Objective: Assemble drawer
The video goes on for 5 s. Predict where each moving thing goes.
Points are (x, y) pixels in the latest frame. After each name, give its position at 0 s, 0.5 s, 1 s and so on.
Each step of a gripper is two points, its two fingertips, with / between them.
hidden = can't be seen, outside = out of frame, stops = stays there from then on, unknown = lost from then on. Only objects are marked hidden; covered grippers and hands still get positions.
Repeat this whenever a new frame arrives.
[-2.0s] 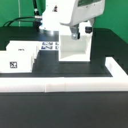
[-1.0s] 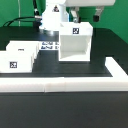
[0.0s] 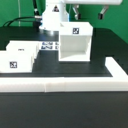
white drawer housing: (76, 41) (76, 41) (76, 41) (76, 41) (77, 41) (77, 42) (78, 44) (79, 51) (78, 56) (79, 56) (79, 54)
gripper: (80, 18)/(99, 18) (80, 21)/(98, 21) (81, 26)/(100, 25) (82, 29)/(99, 29) (89, 29)/(92, 29) (90, 29)/(91, 29) (91, 30)/(92, 30) (93, 37)/(95, 37) (94, 42)/(95, 42) (95, 41)/(96, 41) (101, 42)/(102, 42)

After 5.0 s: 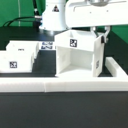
white drawer housing: (79, 54) (83, 53) (90, 51) (94, 51) (99, 56) (100, 57) (101, 58) stops
gripper: (101, 42)/(102, 42) (103, 41)/(104, 41) (103, 40)/(104, 40) (106, 40)/(106, 40) (112, 46)/(113, 47) (115, 50)/(116, 50) (113, 48)/(119, 51) (112, 47)/(122, 51) (104, 32)/(122, 32) (97, 31)/(120, 29) (82, 32)/(108, 28)

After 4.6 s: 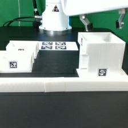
white drawer with knob: (14, 61) (14, 61) (14, 61) (14, 61) (14, 61) (14, 61) (14, 61) (14, 61) (15, 61) (16, 62) (24, 56)
gripper: (93, 30)/(118, 28) (82, 32)/(107, 28) (52, 30)/(76, 27) (39, 34)/(62, 31) (28, 40)/(50, 38) (17, 52)/(38, 51) (21, 61)/(41, 60) (22, 62)/(41, 61) (29, 62)/(34, 61) (31, 62)/(32, 61) (38, 56)/(39, 56)

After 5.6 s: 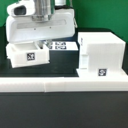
white drawer with knob: (29, 54) (35, 57) (41, 60) (47, 63) (48, 64) (50, 67) (57, 69) (58, 70) (59, 70) (60, 70) (64, 69)
gripper: (42, 53)/(43, 53) (44, 55)/(45, 55) (44, 57)/(45, 56) (45, 59)/(46, 58) (44, 59)/(44, 59) (46, 62)/(46, 62) (51, 64)/(51, 63) (51, 64)/(52, 64) (52, 65)/(53, 65) (53, 65)/(53, 65) (57, 66)/(57, 65)

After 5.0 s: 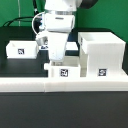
white drawer with knob: (64, 69) (64, 69) (67, 70) (70, 71) (70, 70) (70, 70) (70, 71) (70, 71) (69, 70) (68, 70) (69, 70)
gripper: (57, 66)/(57, 65) (57, 66)/(58, 65) (58, 66)/(58, 66) (61, 66)/(61, 66) (60, 66)/(60, 66) (61, 67)/(61, 66) (61, 67)/(61, 66) (60, 66)/(60, 66) (61, 66)/(61, 66) (59, 66)/(59, 65) (61, 66)/(61, 66)

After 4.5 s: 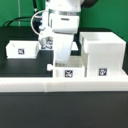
white drawer with knob: (68, 70) (69, 70) (70, 70) (71, 70) (70, 70) (70, 70) (70, 70) (72, 70) (74, 70) (75, 70) (75, 70)
gripper: (59, 66)/(59, 65) (61, 66)/(61, 66) (62, 66)/(62, 66) (62, 66)/(62, 66) (61, 67)/(61, 66) (61, 67)/(61, 66) (61, 66)/(61, 65) (62, 66)/(62, 66) (63, 66)/(63, 66) stops

